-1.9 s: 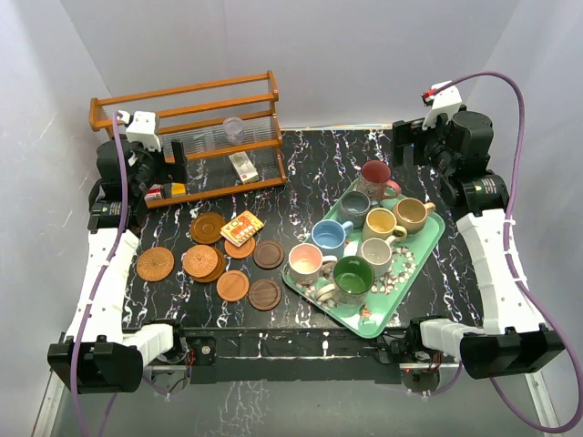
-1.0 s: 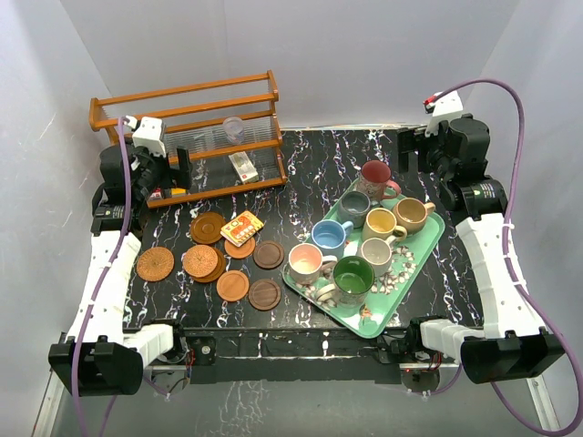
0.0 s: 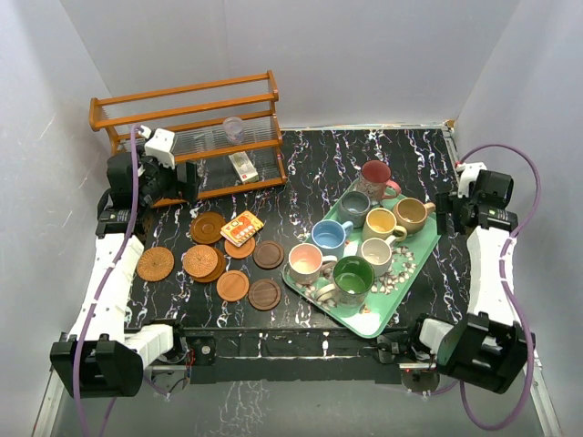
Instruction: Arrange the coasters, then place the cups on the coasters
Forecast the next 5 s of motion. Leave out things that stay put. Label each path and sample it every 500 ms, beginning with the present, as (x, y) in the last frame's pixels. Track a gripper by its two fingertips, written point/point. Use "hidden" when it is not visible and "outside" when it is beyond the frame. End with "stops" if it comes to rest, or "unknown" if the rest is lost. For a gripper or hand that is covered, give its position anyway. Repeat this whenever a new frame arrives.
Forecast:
green floral tray: (363, 259) (363, 259) (363, 259) (364, 258) (365, 254) (367, 248) (370, 235) (373, 223) stops
red mug: (376, 179) (376, 179) (376, 179) (376, 179) (374, 176) (371, 171) (365, 161) (360, 151) stops
grey mug: (353, 208) (353, 208) (353, 208) (353, 208) (353, 204) (352, 200) (351, 190) (350, 181) stops
tan mug: (411, 215) (411, 215) (411, 215) (411, 214) (409, 208) (406, 201) (402, 187) (398, 173) stops
yellow mug: (382, 226) (382, 226) (382, 226) (382, 225) (382, 220) (382, 215) (381, 203) (380, 192) stops
blue mug: (329, 239) (329, 239) (329, 239) (329, 238) (330, 235) (332, 232) (337, 223) (342, 215) stops
white mug: (375, 256) (375, 256) (375, 256) (376, 255) (377, 250) (380, 244) (383, 230) (387, 218) stops
pink mug: (306, 263) (306, 263) (306, 263) (307, 263) (310, 261) (314, 258) (323, 252) (332, 245) stops
large green-lined mug: (352, 280) (352, 280) (352, 280) (352, 280) (356, 276) (361, 271) (371, 258) (380, 246) stops
orange patterned packet: (241, 228) (241, 228) (241, 228) (241, 228) (241, 228) (241, 228) (241, 228) (242, 227) (249, 222) (257, 216) (265, 211)
large brown wooden coaster: (208, 228) (208, 228) (208, 228) (208, 228) (208, 228) (208, 228) (208, 228) (208, 227) (215, 223) (222, 219) (229, 215)
robot's left gripper: (167, 168)/(201, 177) (172, 173)/(205, 183) (174, 173)/(206, 183) (175, 174)/(207, 184) (176, 174)/(207, 185) (180, 185)/(209, 198) (190, 195)/(216, 212) (226, 220)/(245, 240) (223, 223)/(243, 242) (227, 224)/(248, 242) (243, 209)/(259, 224)
robot's right gripper: (445, 227)/(485, 224) (444, 231)/(479, 229) (440, 224)/(470, 224) (439, 216)/(466, 216) (436, 218)/(460, 219) (427, 198)/(450, 196) (416, 170)/(439, 165) (440, 169)/(469, 165) (434, 183)/(465, 181) (425, 191)/(456, 191) (423, 193)/(453, 192)

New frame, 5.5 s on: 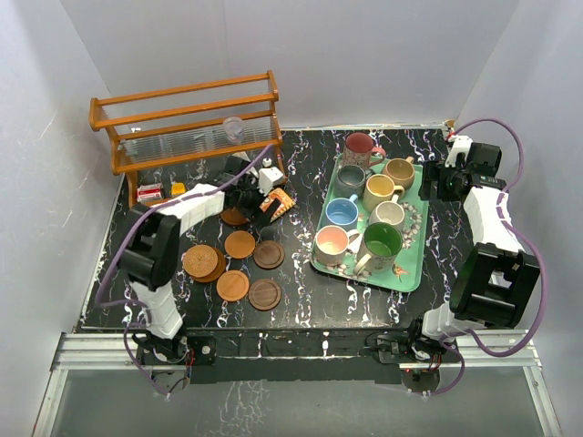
large brown wooden coaster: (236, 210) (238, 210) (238, 211) (222, 221) (201, 234) stops
robot's left gripper: (251, 204)/(269, 224) (218, 212)/(239, 230) (236, 213)/(253, 225) (219, 229)/(232, 238) (196, 232)/(216, 244) (185, 242)/(208, 257) (179, 255)/(198, 263) (185, 260)/(195, 262) (190, 259)/(192, 259) (191, 253)/(193, 253) (181, 263)/(193, 271)
robot's right gripper: (421, 193)/(450, 192) (416, 192)/(445, 191) (415, 192)/(444, 191) (415, 192)/(444, 191) (412, 191)/(441, 190) (409, 193)/(438, 192) (408, 194)/(437, 193) stops

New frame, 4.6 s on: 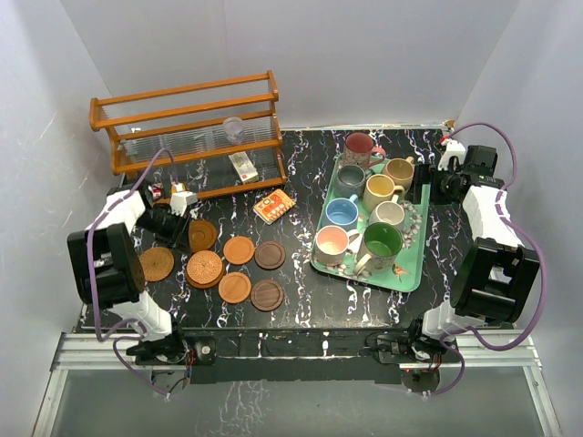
woven coaster: (155, 263) (155, 263) (155, 263) (155, 263) (155, 263) (155, 263) (155, 263) (155, 263) (155, 263) (161, 258) (170, 252)
woven coaster: (204, 267) (204, 267) (205, 266) (209, 262) (216, 250) (227, 232) (237, 225) stops
large brown wooden coaster: (200, 235) (200, 235) (201, 233) (201, 232) (201, 228) (201, 221) (201, 220) (201, 220) (202, 219) stops
large brown wooden coaster: (203, 270) (203, 270) (203, 270) (204, 270) (208, 265) (215, 256) (215, 256) (212, 258) (193, 269) stops
light wooden coaster: (239, 249) (239, 249) (239, 249) (239, 249) (242, 246) (247, 241) (248, 240) stops
robot's left gripper: (187, 252)/(191, 253) (183, 268)/(196, 278) (183, 265)/(198, 280) (189, 261)/(204, 277) (197, 248)/(212, 263) (208, 235)/(223, 246) (220, 230)/(233, 239) (217, 238)/(231, 248) (188, 242)/(204, 253) (152, 247)/(171, 250) (161, 254)/(174, 255)

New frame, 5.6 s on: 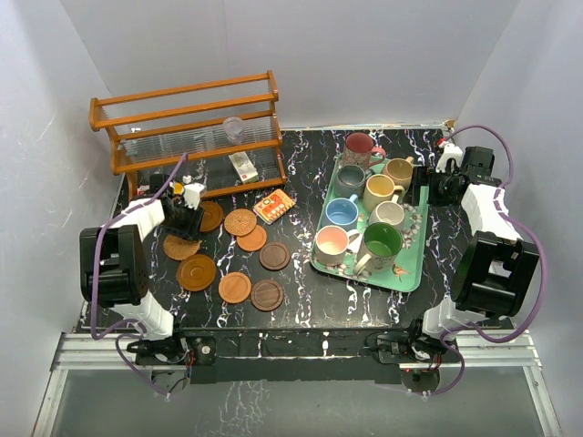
woven coaster: (181, 244) (201, 248) (218, 250) (222, 248) (235, 242) stops
large brown wooden coaster: (196, 272) (198, 279) (200, 285) (200, 285) (200, 285) (200, 285) (200, 285) (199, 283) (195, 273) (188, 258) (178, 248)
light wooden coaster: (251, 238) (251, 238) (252, 238) (255, 236) (267, 229) stops
robot's left gripper: (189, 236)/(199, 240) (208, 243)/(217, 248) (227, 244)/(234, 249) (233, 241)/(240, 246) (246, 236)/(251, 241) (234, 230)/(246, 243) (201, 261)/(214, 277) (188, 263)/(202, 278) (178, 260)/(192, 270) (171, 247)/(185, 255) (150, 224)/(164, 230)

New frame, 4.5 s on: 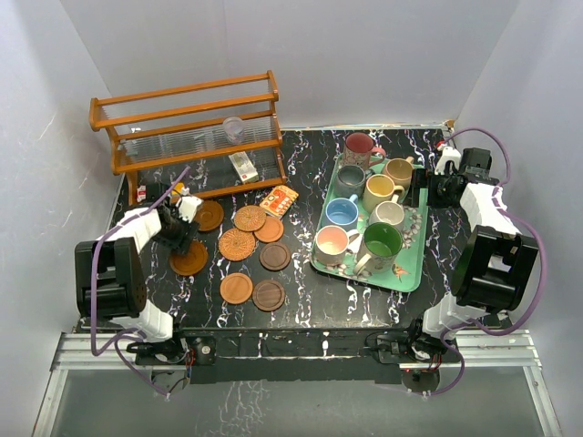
woven coaster: (237, 244) (237, 244) (237, 244) (237, 244) (237, 244) (237, 244) (237, 244) (238, 246) (241, 251) stops
large brown wooden coaster: (206, 216) (206, 216) (206, 216) (206, 216) (206, 216) (207, 215) (210, 214) (210, 223) (209, 237) (208, 243) (208, 243)
large brown wooden coaster: (188, 258) (178, 248) (168, 237) (165, 232) (170, 232) (175, 233) (179, 234) (176, 236) stops
robot's left gripper: (170, 246)/(184, 254) (149, 224)/(163, 229) (146, 223)/(161, 228) (155, 225)/(169, 229) (165, 228)/(179, 232) (169, 227)/(185, 232) (203, 216)/(218, 225) (212, 218)/(225, 226) (208, 243)/(221, 251) (221, 229)/(233, 239) (241, 249)/(249, 260)

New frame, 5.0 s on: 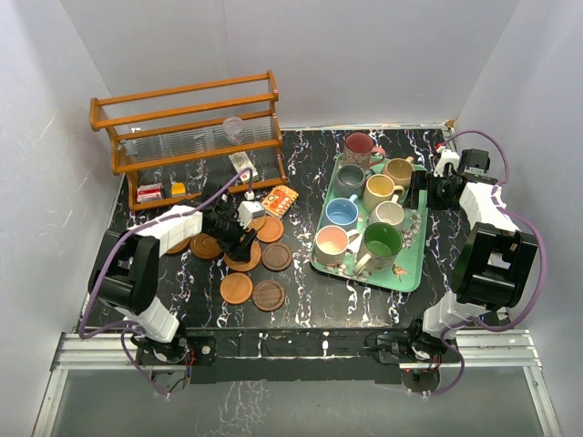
woven coaster: (242, 255) (243, 247) (243, 242) (243, 241) (242, 246) (236, 262) (216, 287) (183, 287) (172, 279) (166, 271) (166, 263)
light wooden coaster: (236, 288) (236, 288) (236, 288) (236, 288) (236, 288) (235, 295) (232, 320) stops
robot's left gripper: (241, 249)/(249, 260) (241, 240)/(251, 250) (242, 235)/(252, 245) (250, 226)/(259, 236) (246, 246)/(254, 256) (238, 267)/(243, 278) (217, 293)/(221, 303) (182, 290)/(190, 298) (171, 285)/(180, 292) (164, 271)/(174, 278) (173, 264)/(182, 272)

